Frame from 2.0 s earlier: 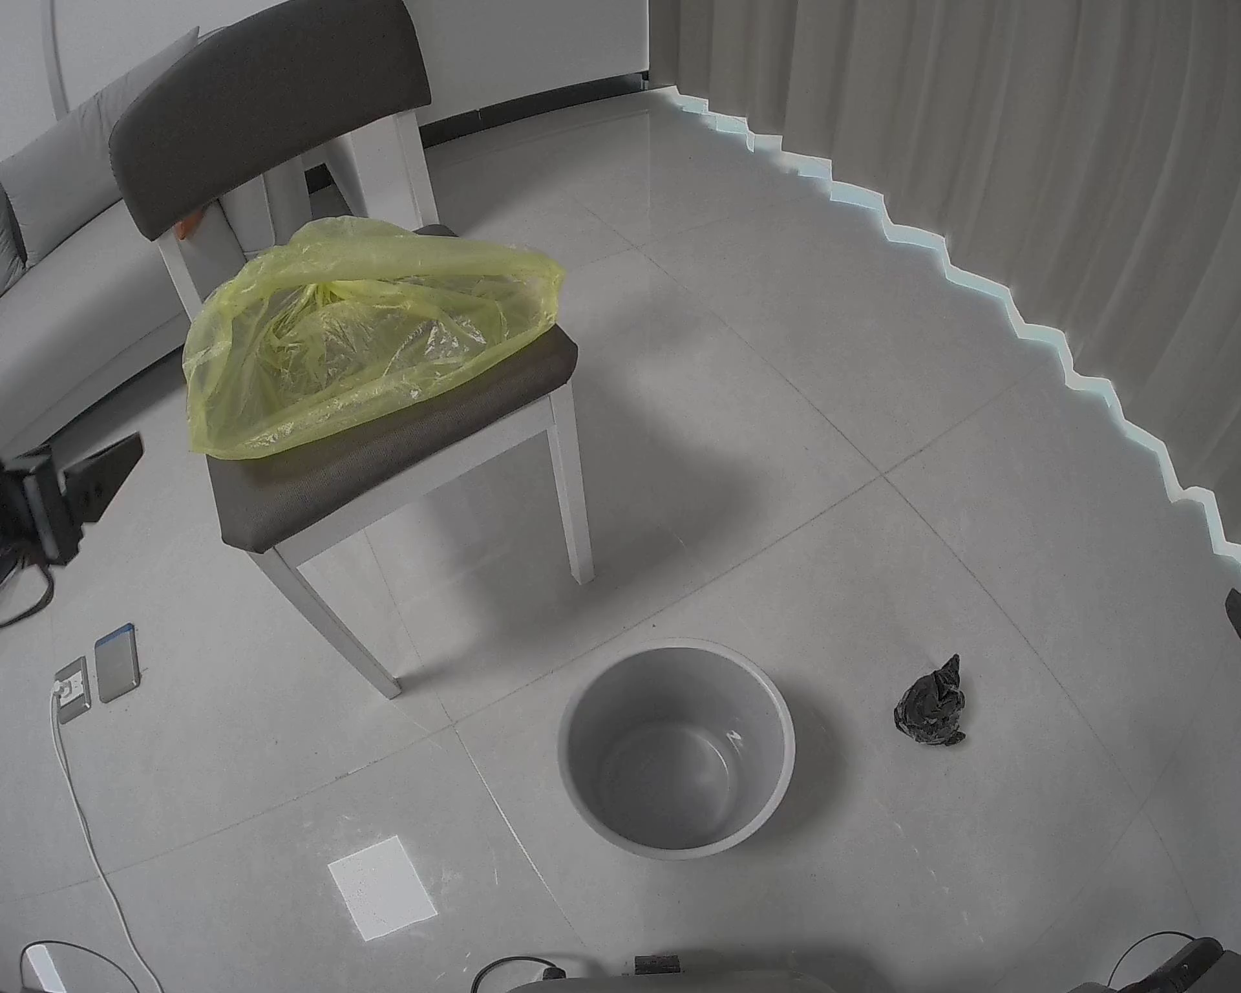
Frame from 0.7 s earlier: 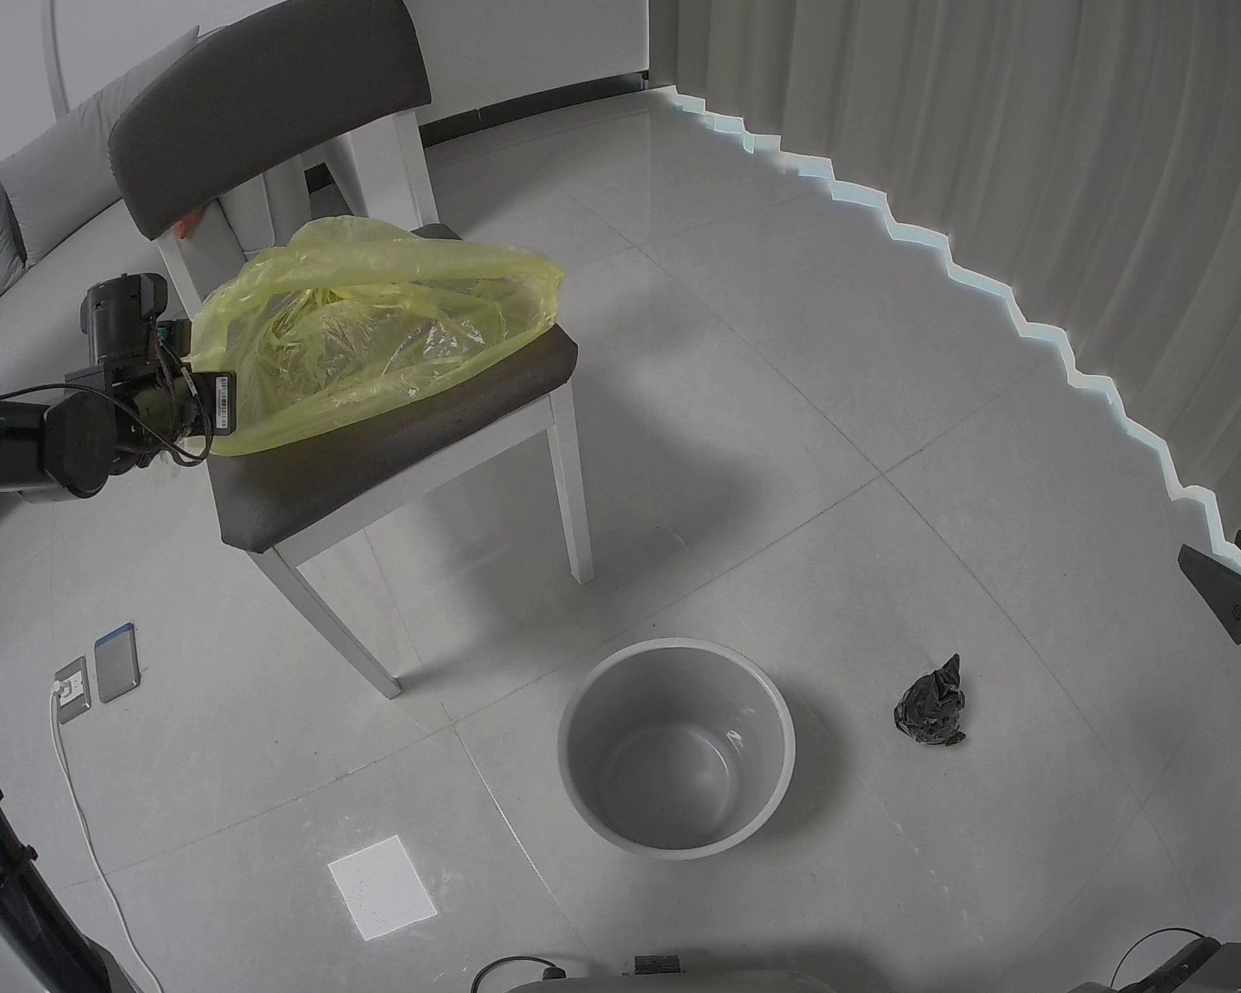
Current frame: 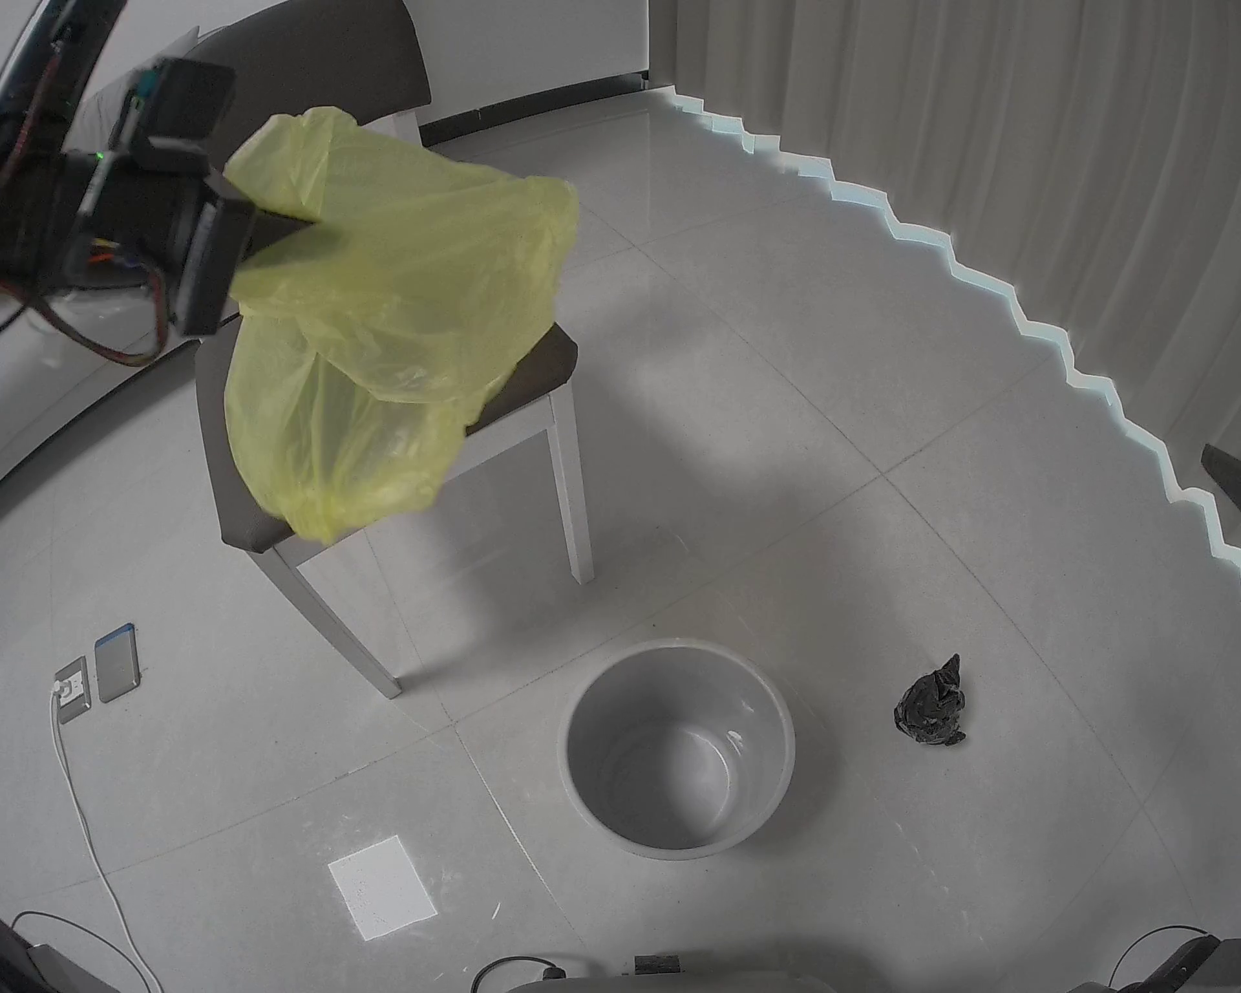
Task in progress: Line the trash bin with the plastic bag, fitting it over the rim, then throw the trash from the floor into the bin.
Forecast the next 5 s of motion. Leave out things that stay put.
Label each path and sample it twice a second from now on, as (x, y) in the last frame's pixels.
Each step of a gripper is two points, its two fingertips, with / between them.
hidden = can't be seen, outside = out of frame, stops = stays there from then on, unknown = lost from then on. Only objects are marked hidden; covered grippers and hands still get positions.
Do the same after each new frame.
yellow plastic bag: (394, 316) (520, 454) (608, 466) (677, 471) (670, 448) (662, 426) (668, 430) (682, 451) (696, 472) (705, 489) (711, 503)
robot's left gripper: (337, 240)/(342, 244) (455, 284)/(458, 292) (567, 344)/(572, 355) (627, 450)/(632, 465) (665, 380)/(671, 392) (670, 361)/(676, 373) (660, 389)/(665, 402) (672, 416)/(678, 430) (723, 371)/(731, 384) (752, 359)/(760, 371) (690, 319)/(700, 324)
robot's right gripper: (1210, 444)/outside (1179, 415)/(1221, 413) (1085, 302)/(1140, 320) (939, 273)/(1012, 294) (989, 510)/(1054, 488) (997, 518)/(1058, 491) (996, 384)/(1051, 387) (947, 439)/(1006, 433) (905, 525)/(966, 511) (913, 555)/(921, 553) (924, 573)/(927, 572)

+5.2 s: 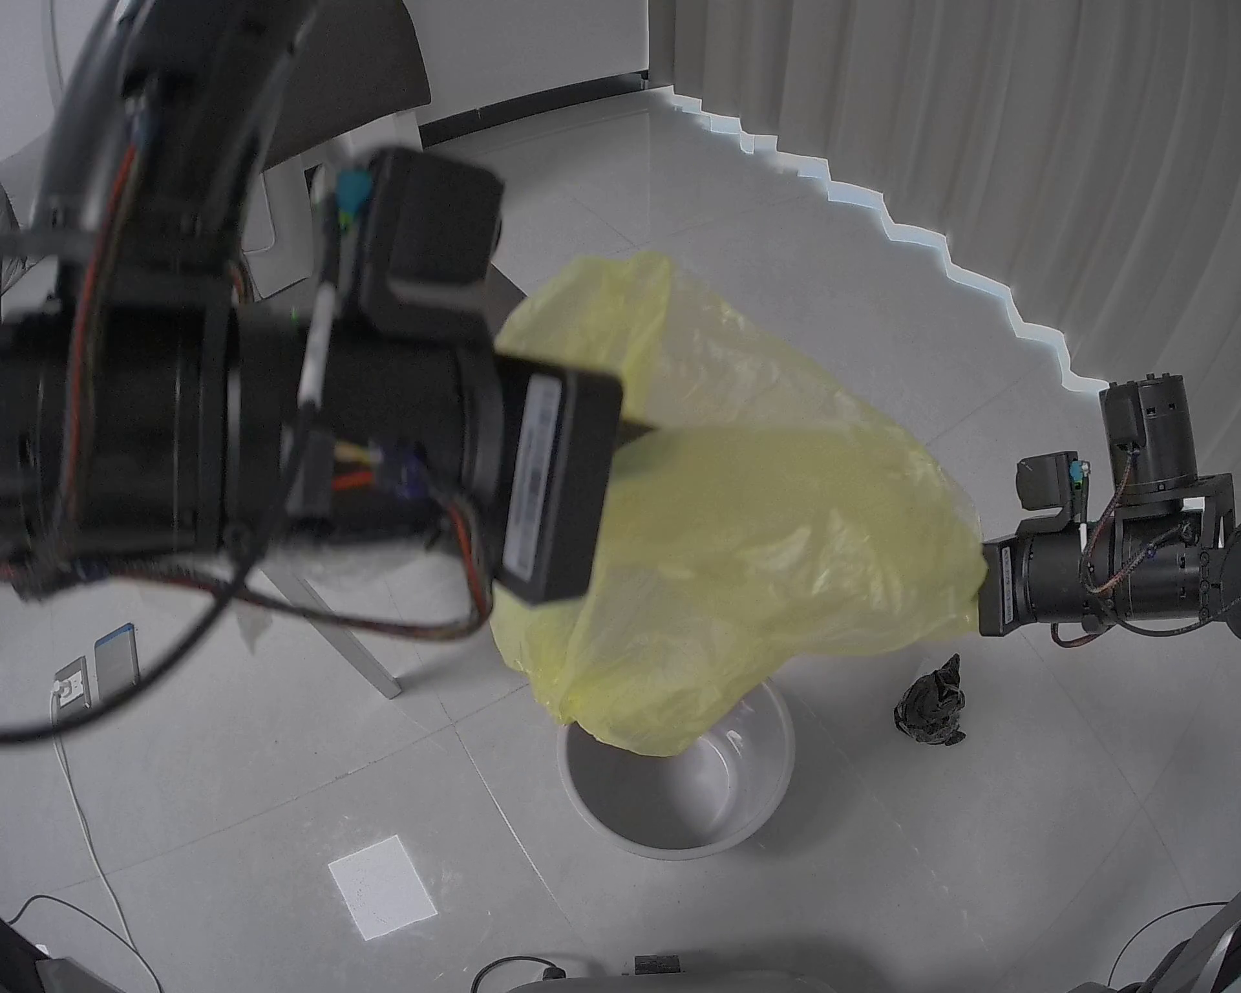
yellow plastic bag: (714, 508) (688, 608) (682, 664) (679, 697) (670, 740) (650, 759) (664, 785) (679, 803) (679, 801) stops
robot's left gripper: (658, 458)/(668, 461) (543, 657)/(550, 658) (561, 659)/(566, 660) (588, 719)/(592, 719) (564, 762)/(567, 763) (523, 774)/(526, 775) (550, 777)/(554, 779) (538, 809)/(541, 810) (543, 785)/(546, 787) (519, 788)/(583, 820) (523, 780)/(588, 814)
robot's right gripper: (916, 579)/(919, 578) (900, 621)/(904, 620) (896, 651)/(900, 649) (851, 683)/(855, 682) (835, 744)/(838, 743) (828, 743)/(832, 742) (853, 750)/(856, 748) (859, 778)/(862, 776) (845, 776)/(914, 737) (742, 704)/(817, 653) (681, 738)/(752, 682)

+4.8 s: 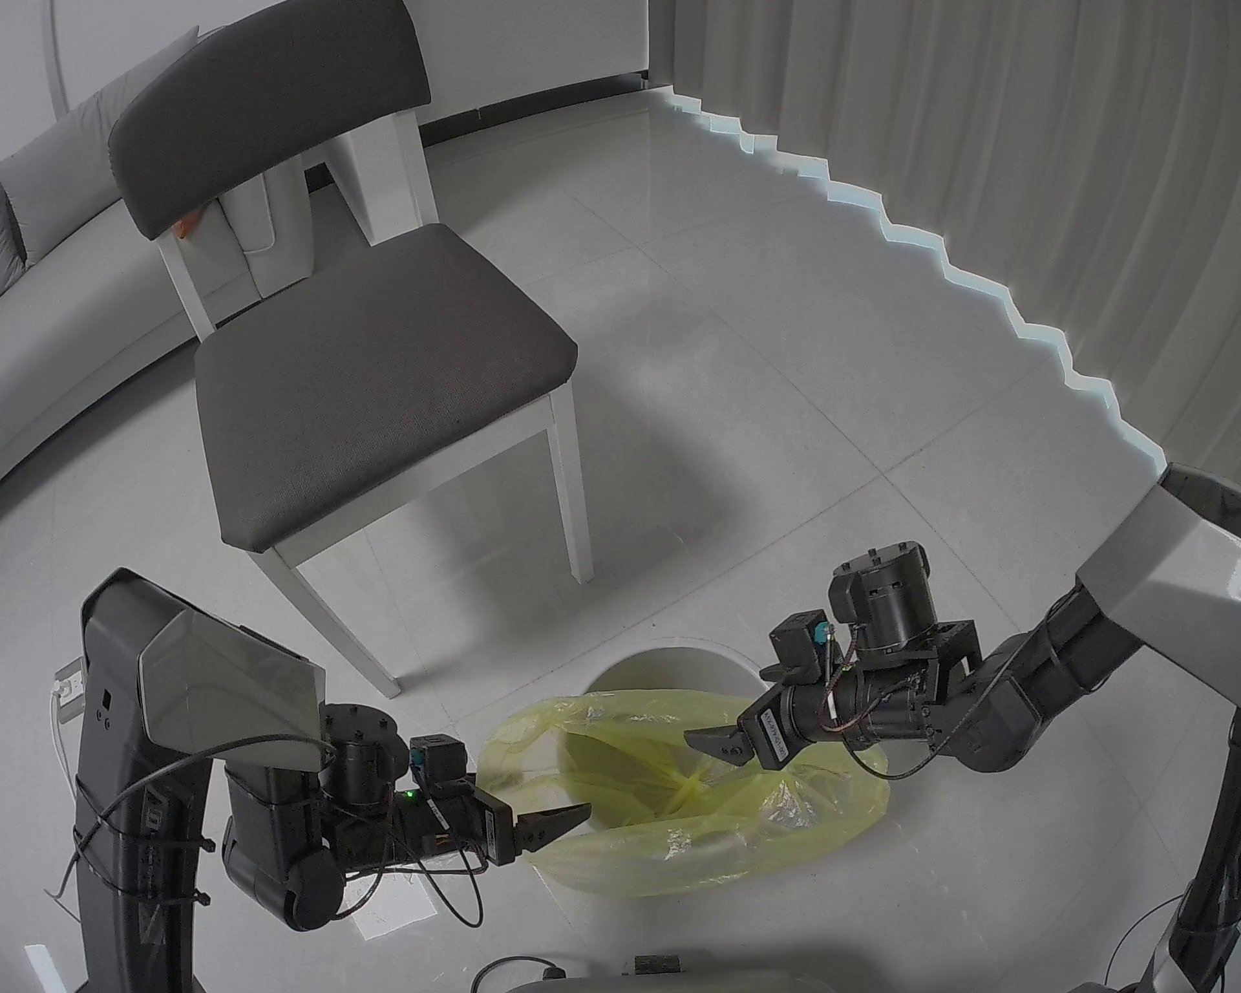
yellow plastic bag: (681, 789) (683, 795) (677, 770) (677, 747) stops
robot's left gripper: (522, 783)/(587, 816) (521, 775)/(586, 809) (517, 757)/(584, 788) (523, 736)/(592, 761) (516, 748)/(584, 772) (511, 762)/(578, 784) (490, 737)/(557, 753) (475, 734)/(542, 745) (516, 731)/(520, 732) (523, 743)/(526, 744) (514, 776)/(518, 778)
robot's right gripper: (690, 732)/(762, 676) (692, 720)/(731, 690) (714, 650)/(718, 647) (721, 614)/(724, 612) (700, 642)/(716, 632) (748, 629)/(817, 595) (812, 726)/(880, 688) (818, 749)/(886, 709) (849, 739)/(852, 738) (836, 748)/(839, 746) (844, 785)/(846, 783)

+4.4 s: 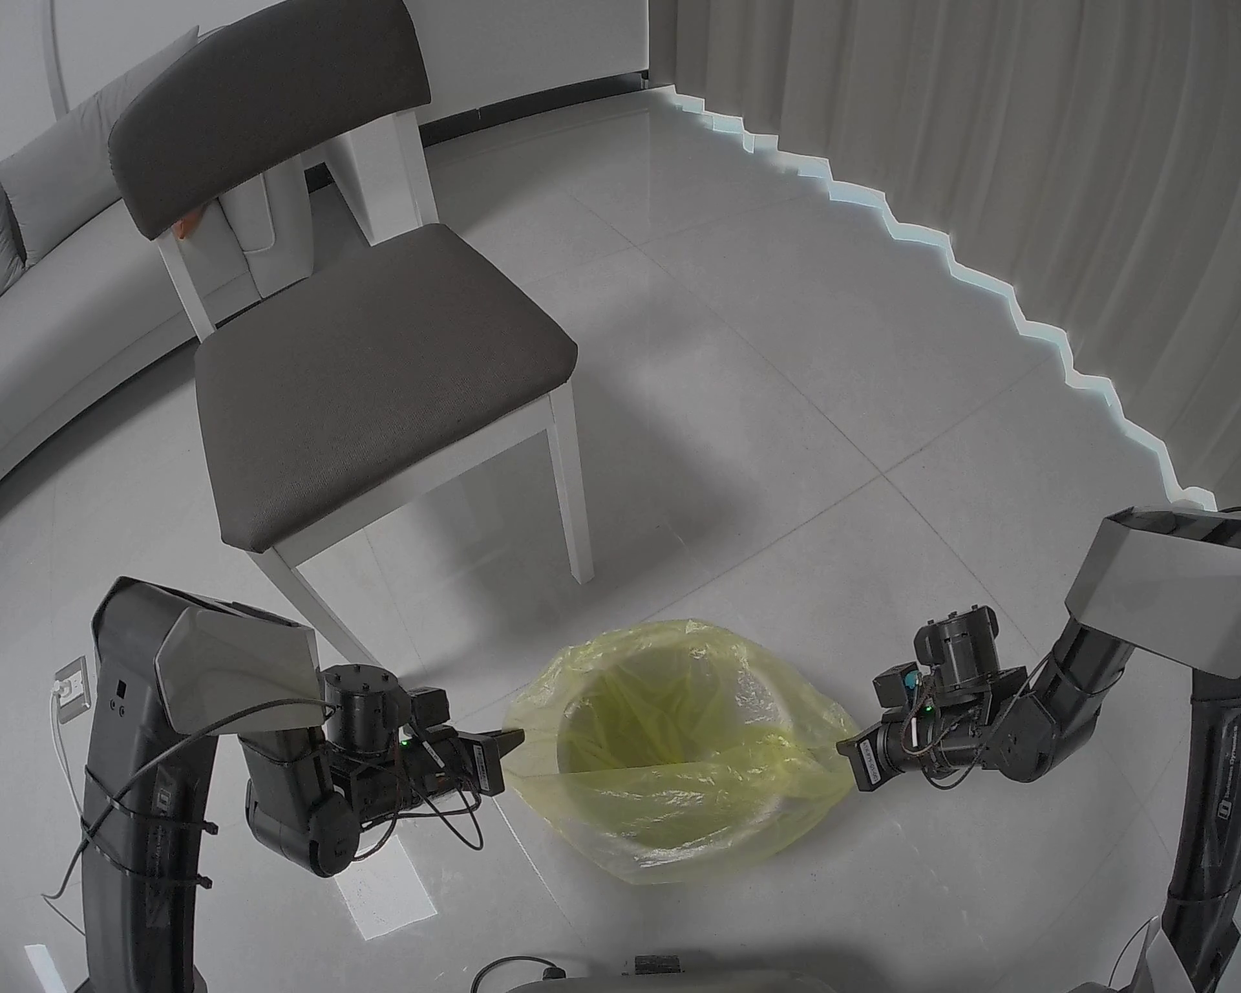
robot's left gripper: (520, 738)/(524, 739) (519, 768)/(522, 769) (513, 763)/(517, 764) (513, 742)/(535, 753) (473, 730)/(543, 767) (460, 721)/(534, 763) (457, 725)/(531, 768) (455, 736)/(528, 778) (460, 750)/(533, 790) (458, 756)/(530, 792) (449, 752)/(521, 787)
robot's right gripper: (840, 745)/(843, 743) (837, 774)/(840, 772) (850, 771)/(852, 769) (834, 766)/(877, 733) (833, 720)/(899, 670) (682, 683)/(755, 629) (679, 696)/(728, 657) (715, 628)/(718, 626) (706, 642)/(709, 640) (701, 606)/(770, 566) (679, 701)/(749, 643)

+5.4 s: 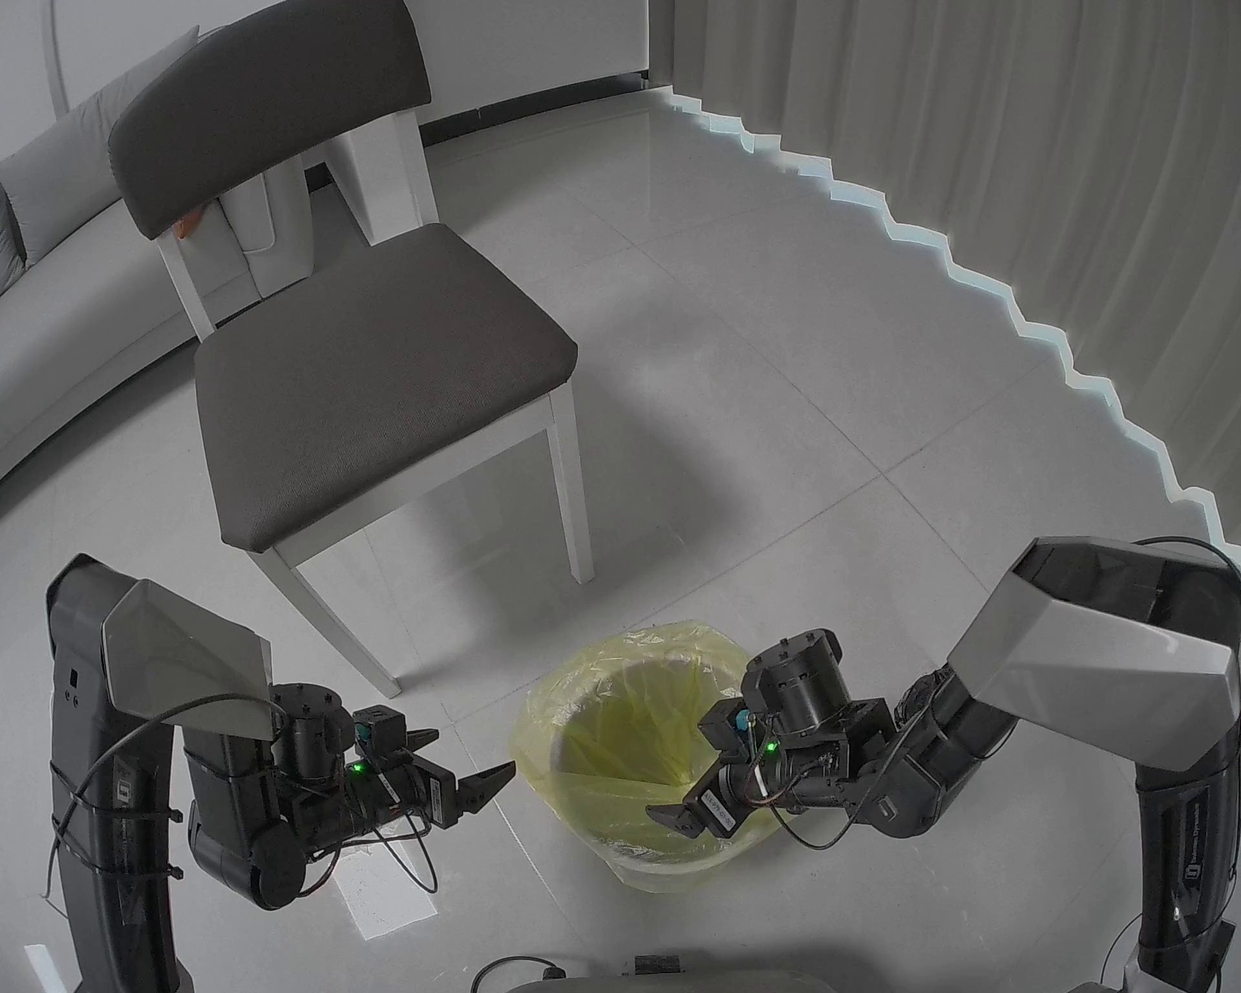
robot's left gripper: (440, 739)/(513, 773) (432, 734)/(504, 767) (426, 733)/(498, 765) (433, 743)/(505, 776) (460, 748)/(532, 784) (481, 757)/(552, 797) (483, 765)/(553, 805) (478, 766)/(548, 806) (461, 762)/(532, 800) (453, 761)/(524, 798) (449, 760)/(520, 796)
robot's right gripper: (652, 804)/(716, 736) (643, 813)/(705, 748) (684, 818)/(687, 814) (664, 877)/(667, 873) (644, 898)/(647, 894) (644, 902)/(649, 896) (623, 940)/(678, 864) (685, 916)/(747, 832) (783, 805)/(851, 742) (779, 772)/(842, 717) (766, 731)/(832, 678)

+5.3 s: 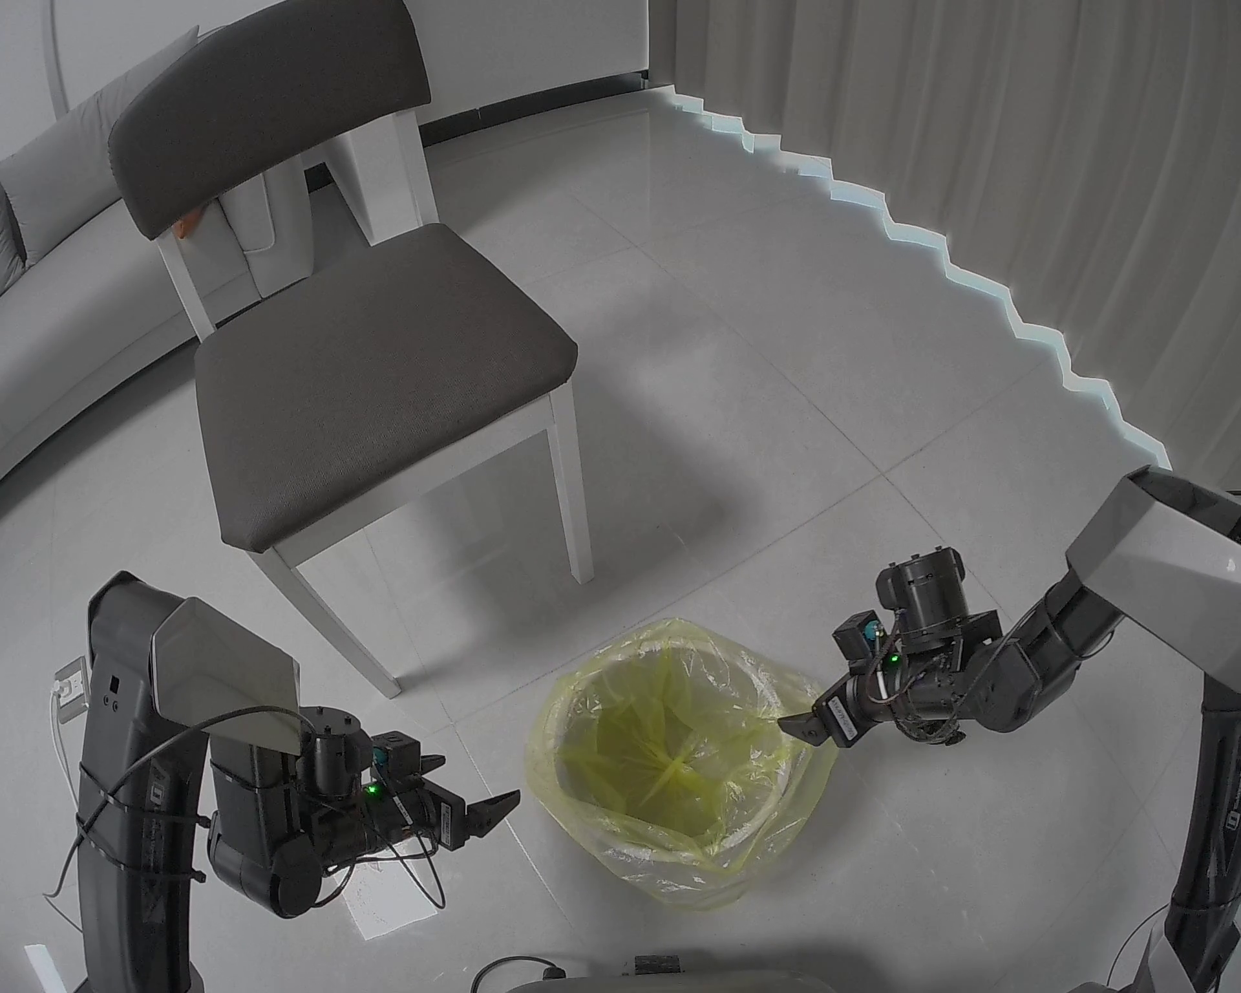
crumpled black wrapper: (931, 706) (931, 706) (931, 706) (931, 706) (931, 706) (931, 707) (931, 707) (914, 692) (850, 641) (720, 717) (652, 754)
robot's left gripper: (446, 765)/(517, 801) (441, 766)/(513, 802) (437, 757)/(509, 793) (434, 759)/(506, 793) (431, 760)/(503, 795) (424, 764)/(497, 798) (420, 768)/(493, 802) (419, 771)/(491, 804) (415, 775)/(488, 808) (400, 757)/(474, 790) (387, 747)/(462, 779)
robot's right gripper: (785, 719)/(852, 665) (820, 734)/(883, 681) (803, 752)/(859, 699) (875, 719)/(933, 672) (914, 684)/(970, 644) (909, 682)/(962, 644) (923, 689)/(941, 676) (943, 654)/(946, 652) (894, 581)/(897, 577) (715, 686)/(719, 681) (645, 732)/(648, 727)

